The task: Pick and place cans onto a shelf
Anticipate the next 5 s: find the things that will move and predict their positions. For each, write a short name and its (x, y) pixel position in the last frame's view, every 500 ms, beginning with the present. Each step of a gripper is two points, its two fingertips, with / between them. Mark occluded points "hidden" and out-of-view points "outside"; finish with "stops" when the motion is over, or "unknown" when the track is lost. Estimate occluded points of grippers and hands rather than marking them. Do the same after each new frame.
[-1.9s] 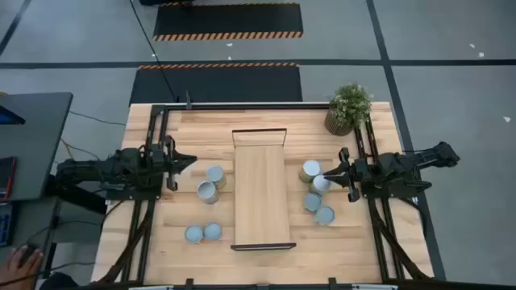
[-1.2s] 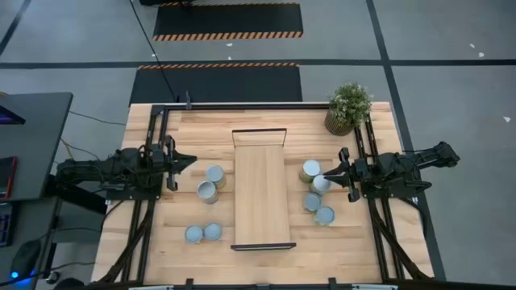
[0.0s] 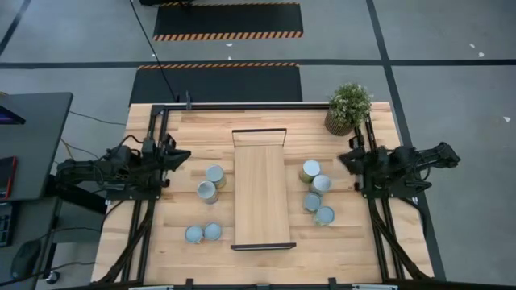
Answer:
robot's left gripper: (191, 154)/(191, 155) (201, 150)/(201, 152) (211, 151)/(214, 162) (212, 147)/(219, 161) (208, 147)/(217, 163) (202, 169)/(211, 185) (182, 190)/(193, 205) (191, 192)/(202, 206) (203, 188)/(212, 203) (211, 187)/(220, 202) (215, 186)/(225, 200)
robot's right gripper: (339, 154)/(339, 151) (341, 127)/(342, 125) (331, 139)/(332, 137) (324, 141)/(326, 138) (320, 144)/(324, 137) (317, 149)/(320, 142) stops

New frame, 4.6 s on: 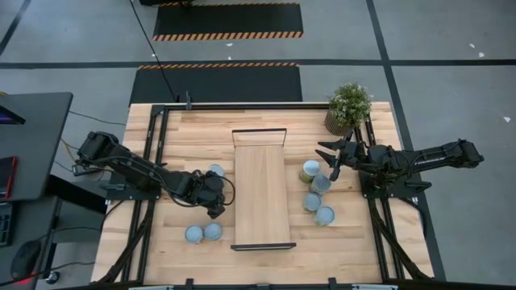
robot's left gripper: (212, 188)/(221, 202) (215, 187)/(224, 199) (222, 181)/(232, 194) (252, 153)/(262, 166) (267, 149)/(276, 161) (267, 148)/(277, 164) (274, 141)/(283, 158) (268, 148)/(274, 168) (242, 161)/(247, 179) (215, 164)/(223, 181) (197, 176)/(205, 192)

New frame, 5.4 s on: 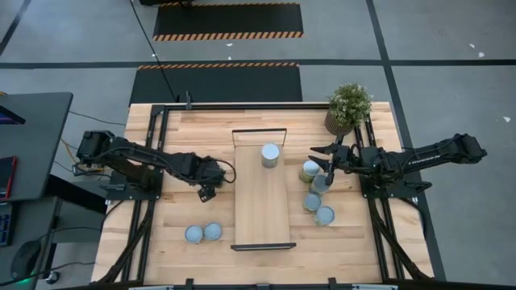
robot's left gripper: (201, 171)/(208, 186) (211, 171)/(219, 186) (219, 168)/(228, 183) (224, 167)/(232, 182) (223, 166)/(231, 180) (231, 152)/(245, 160) (242, 153)/(255, 164) (243, 148)/(256, 162) (247, 146)/(259, 163) (231, 154)/(239, 173) (235, 151)/(242, 170)

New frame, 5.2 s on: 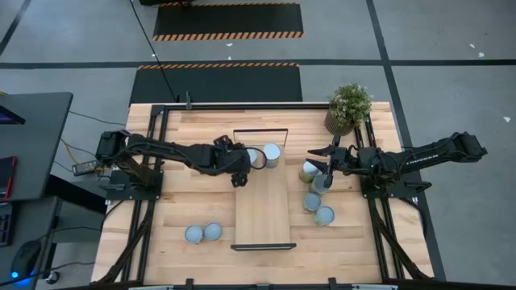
robot's left gripper: (236, 148)/(245, 166) (244, 152)/(254, 170) (244, 156)/(253, 174) (254, 156)/(255, 177) (256, 150)/(255, 171) (256, 151)/(256, 172) (260, 146)/(259, 166) (258, 150)/(257, 169) (254, 149)/(255, 169) (246, 151)/(254, 170) (245, 157)/(255, 174)
robot's right gripper: (305, 159)/(307, 151) (305, 161)/(306, 153) (301, 169)/(302, 161) (291, 168)/(293, 161) (288, 170)/(290, 162) (287, 172)/(289, 163) (287, 174)/(289, 165) (287, 175)/(288, 166) (287, 175)/(288, 166) (287, 177)/(288, 168) (288, 181)/(288, 172)

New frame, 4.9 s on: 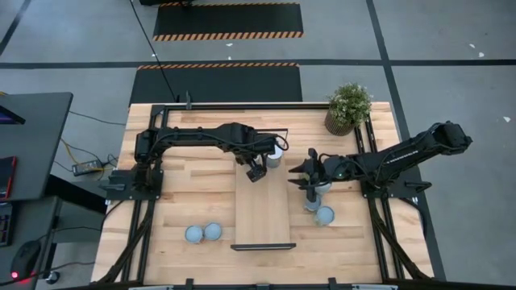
robot's left gripper: (244, 157)/(255, 173) (257, 151)/(258, 172) (255, 148)/(254, 168) (254, 149)/(254, 169) (255, 150)/(254, 170) (254, 152)/(255, 172) (253, 154)/(256, 172) (249, 153)/(256, 168) (247, 147)/(255, 163) (249, 141)/(255, 160) (255, 138)/(258, 159)
robot's right gripper: (288, 180)/(288, 172) (287, 181)/(288, 172) (287, 181)/(288, 172) (287, 181)/(288, 172) (287, 182)/(287, 173) (287, 183)/(288, 174) (287, 183)/(288, 174) (287, 183)/(288, 174) (287, 183)/(288, 174) (286, 176)/(287, 167) (283, 164)/(285, 156)

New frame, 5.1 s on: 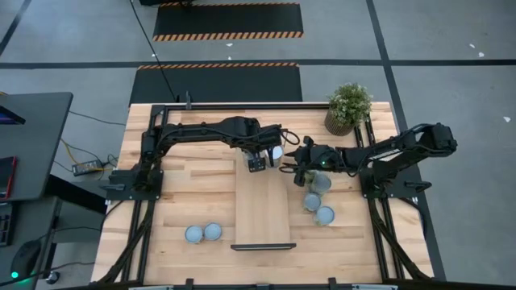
robot's left gripper: (256, 137)/(259, 158) (258, 141)/(262, 163) (260, 152)/(263, 174) (257, 161)/(259, 182) (247, 159)/(251, 181) (237, 161)/(241, 182) (236, 168)/(243, 186) (236, 169)/(243, 187) (236, 166)/(244, 184) (233, 168)/(240, 187) (232, 170)/(239, 188)
robot's right gripper: (282, 163)/(284, 155) (279, 159)/(281, 151) (279, 161)/(281, 153) (291, 164)/(292, 155) (295, 169)/(299, 153) (299, 172)/(308, 155) (304, 175)/(314, 162) (301, 177)/(308, 164) (284, 184)/(290, 169) (270, 188)/(276, 172) (268, 187)/(274, 169)

